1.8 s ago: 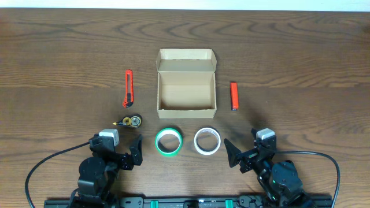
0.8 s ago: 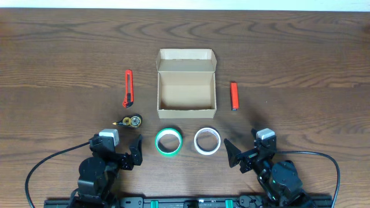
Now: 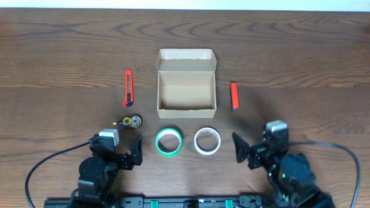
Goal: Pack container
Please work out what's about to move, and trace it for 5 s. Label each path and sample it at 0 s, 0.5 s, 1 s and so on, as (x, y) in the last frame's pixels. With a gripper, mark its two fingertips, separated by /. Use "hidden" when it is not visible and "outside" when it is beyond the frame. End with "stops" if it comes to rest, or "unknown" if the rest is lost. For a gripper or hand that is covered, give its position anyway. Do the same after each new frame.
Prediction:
red stapler: (234, 96) (234, 96) (234, 96) (234, 96) (234, 96) (235, 96) (237, 91) (229, 79) (206, 72) (188, 82) (182, 93)
robot's right gripper: (234, 135)/(262, 127) (239, 100)/(271, 101) (236, 75)/(265, 80) (229, 89)/(255, 92) (228, 98)/(247, 100) (234, 99)/(237, 99) (235, 100)/(238, 100) (229, 76)/(232, 76) (195, 76)/(199, 74) (185, 87)/(187, 84) (184, 98)/(186, 95)

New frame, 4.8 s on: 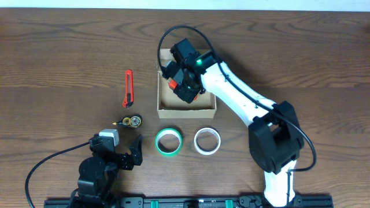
white tape roll: (207, 141) (207, 141) (207, 141) (207, 141) (207, 141) (207, 141) (207, 141) (207, 134) (207, 122) (207, 110) (201, 106)
robot's right gripper: (183, 95)/(185, 92) (182, 98)/(185, 93) (181, 97)/(185, 91) (185, 91)/(208, 71) (217, 120)/(248, 114) (213, 139)/(242, 144) (213, 143)/(237, 150) (222, 146)/(223, 146) (231, 153)/(231, 153) (224, 114)/(224, 114) (205, 78)/(205, 78)

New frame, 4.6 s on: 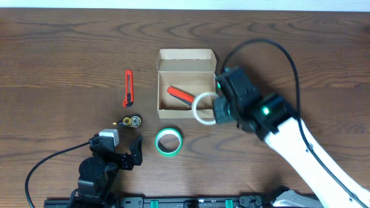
white tape roll: (207, 108) (200, 105) (193, 102) (189, 100) stops
robot's left gripper: (114, 134)/(140, 136) (114, 134)/(140, 136) (114, 134)/(140, 136) (114, 134)/(140, 136) (114, 134)/(140, 136) (114, 134)/(140, 136) (114, 134)/(140, 136) (114, 134)/(140, 136) (114, 134)/(140, 136) (113, 129)/(139, 129) (99, 98)/(128, 92)
robot's right gripper: (222, 103)/(222, 103) (203, 78)/(203, 78) (199, 88)/(199, 88) (194, 92)/(196, 88) (189, 95)/(205, 76) (210, 105)/(238, 85) (241, 134)/(273, 120) (242, 137)/(275, 123) stops

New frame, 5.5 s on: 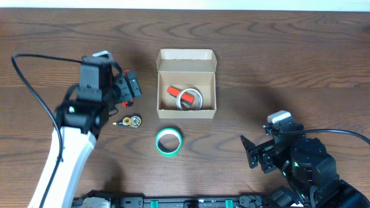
red utility knife: (128, 88) (128, 88) (128, 88) (128, 88) (128, 88) (130, 88) (132, 88) (132, 88) (132, 85) (132, 83) (132, 75)
robot's left gripper: (106, 85)/(135, 78) (96, 87)/(122, 77) (106, 94)/(131, 90) (113, 91)/(138, 91) (115, 94)/(140, 94) (123, 95)/(140, 95) (129, 95)/(136, 95) (130, 93)/(135, 93) (130, 91)/(136, 91) (130, 89)/(135, 88) (128, 83)/(135, 82)

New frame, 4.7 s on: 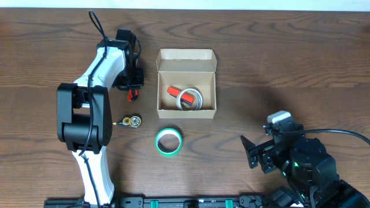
red utility knife: (132, 82) (131, 71) (151, 73) (163, 88) (166, 93) stops
robot's left gripper: (130, 89)/(135, 88) (128, 78)/(135, 77) (147, 76)/(154, 77) (165, 80)/(174, 83) (179, 87)/(190, 91) (123, 91)/(142, 82) (125, 127)/(132, 104) (131, 126)/(136, 104) (133, 130)/(136, 110) (134, 129)/(137, 113) (136, 127)/(137, 116)

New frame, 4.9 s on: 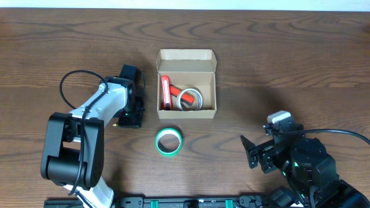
black and yellow correction tape dispenser: (128, 121) (127, 121) (126, 119) hidden hidden hidden hidden hidden (205, 103) stops
robot's left gripper: (136, 127)/(137, 116) (135, 128)/(137, 118) (133, 124)/(135, 113) (130, 112)/(132, 100) (134, 88)/(138, 76) (164, 79)/(172, 68) (188, 98)/(196, 89) (194, 105)/(202, 96) (198, 106)/(211, 92) (193, 103)/(208, 87) (146, 121)/(161, 100)

